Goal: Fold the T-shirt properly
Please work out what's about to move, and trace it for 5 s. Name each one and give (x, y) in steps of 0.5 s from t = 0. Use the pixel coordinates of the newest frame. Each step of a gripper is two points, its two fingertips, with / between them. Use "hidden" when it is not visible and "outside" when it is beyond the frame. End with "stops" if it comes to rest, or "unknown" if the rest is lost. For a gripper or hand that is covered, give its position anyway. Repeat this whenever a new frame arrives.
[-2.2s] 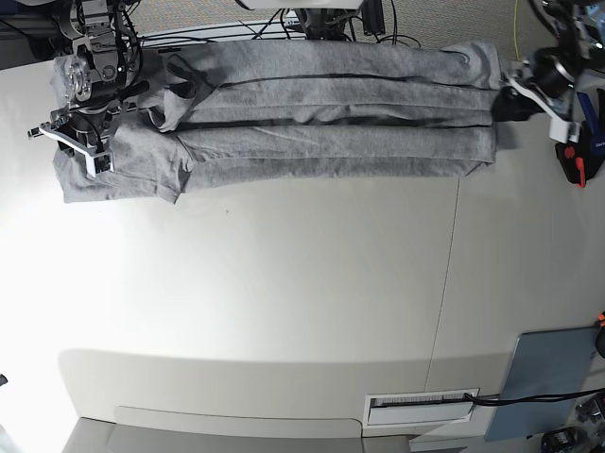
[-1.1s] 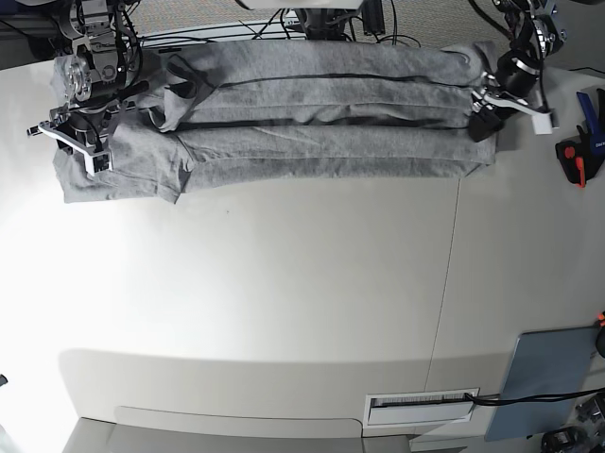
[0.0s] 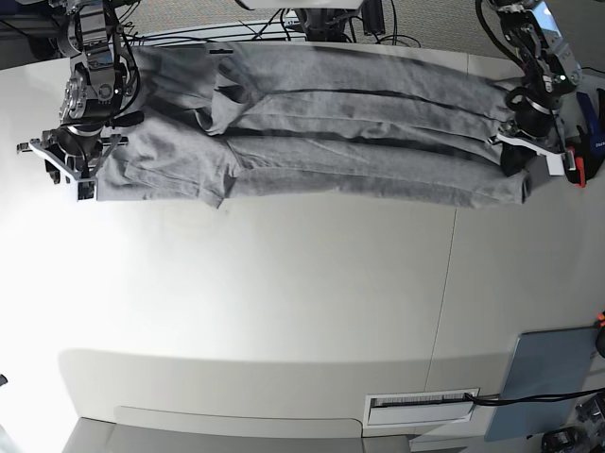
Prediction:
grey printed T-shirt: (302, 125) (287, 123) (267, 122) (255, 122) stops
robot's left gripper: (513, 176)/(512, 177) (452, 178)/(450, 178) (332, 175)/(330, 175) (272, 171)/(245, 158) (345, 175)/(317, 161) (404, 171)/(375, 158) stops
robot's right gripper: (70, 170)/(58, 171) (70, 173)/(57, 174) (70, 175)/(58, 175) (70, 175)/(58, 175) (70, 175)/(58, 175) (75, 149)/(62, 150) (108, 134)/(97, 135) (97, 119)/(68, 123) (124, 118)/(103, 115) (135, 121)/(117, 118) (163, 128)/(149, 128)

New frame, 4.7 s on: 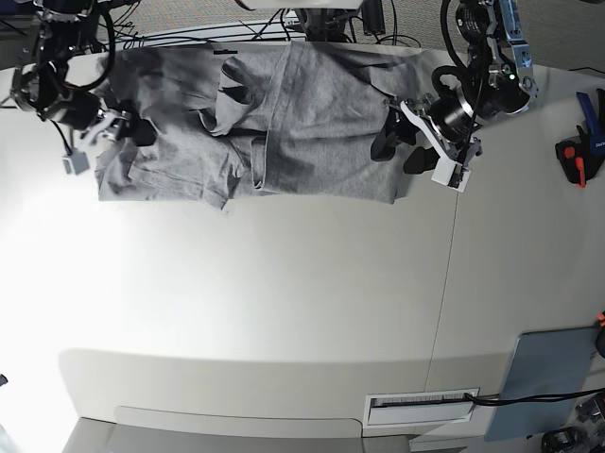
grey printed T-shirt: (255, 123) (257, 123) (264, 124) (274, 125) (299, 129) (321, 130) (331, 127) stops
robot's left gripper: (404, 173)/(375, 161) (404, 173)/(375, 161) (409, 170)/(380, 157) (408, 162)/(379, 150) (409, 130)/(381, 120) (406, 130)/(379, 121) (406, 131)/(379, 122) (406, 131)/(379, 122) (406, 131)/(379, 122) (407, 132)/(379, 123) (421, 139)/(393, 128)
robot's right gripper: (159, 123)/(141, 122) (160, 126)/(157, 126) (122, 142)/(119, 143) (238, 148)/(234, 150) (321, 152)/(317, 154) (388, 130)/(376, 140) (415, 116)/(400, 138) (295, 164)/(271, 178) (311, 146)/(292, 158) (358, 112)/(357, 113) (383, 75)/(383, 78)

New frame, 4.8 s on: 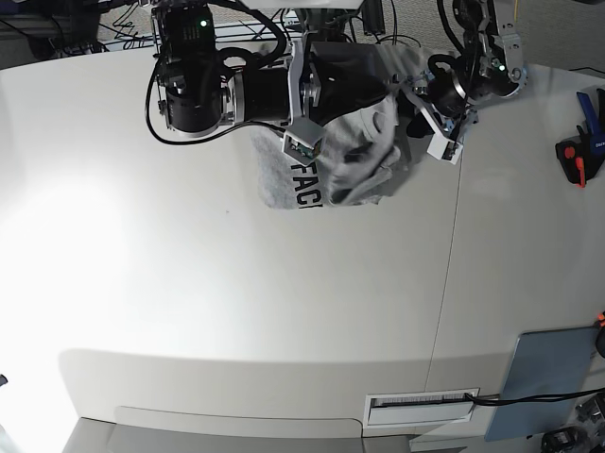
grey printed T-shirt: (329, 125) (331, 123) (332, 123) (330, 126) (326, 136) (325, 148) (325, 158) (329, 163) (332, 165) (336, 166) (339, 166)
robot's left gripper: (408, 138)/(380, 129) (441, 141)/(413, 130) (431, 155)/(419, 147) (368, 73)/(364, 70) (380, 142)/(377, 140) (386, 183)/(383, 180) (381, 176)/(378, 174) (381, 176)/(378, 174) (393, 188)/(390, 186) (430, 144)/(427, 142) (412, 178)/(408, 177)
robot's right gripper: (379, 79)/(378, 81) (382, 85)/(381, 88) (268, 184)/(267, 185) (282, 179)/(282, 179) (236, 173)/(235, 173) (266, 110)/(266, 110) (274, 168)/(273, 169) (327, 254)/(326, 255) (276, 266)/(276, 266) (246, 172)/(245, 172) (229, 143)/(228, 143)

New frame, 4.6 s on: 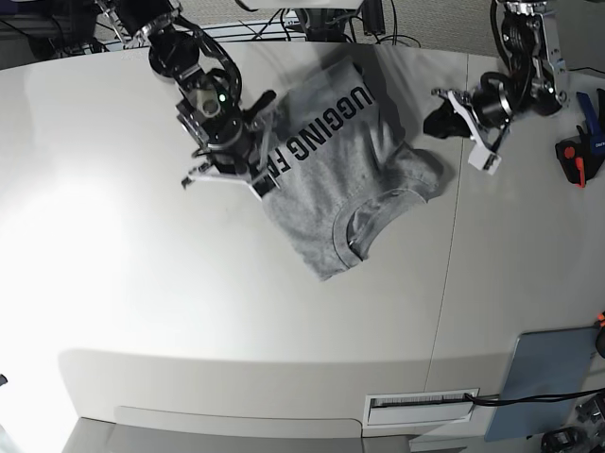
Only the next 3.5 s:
grey printed T-shirt: (336, 166) (340, 166) (344, 165) (348, 165) stops
robot's left gripper: (429, 138)/(426, 137) (415, 185)/(412, 184) (415, 228)/(412, 227) (428, 229)/(428, 229) (477, 131)/(477, 131) (479, 27)/(478, 27) outside outside
robot's right gripper: (244, 163)/(243, 163) (229, 141)/(229, 142) (261, 126)/(261, 126) (224, 150)/(224, 150) (134, 108)/(133, 108) (129, 14)/(129, 14) outside outside

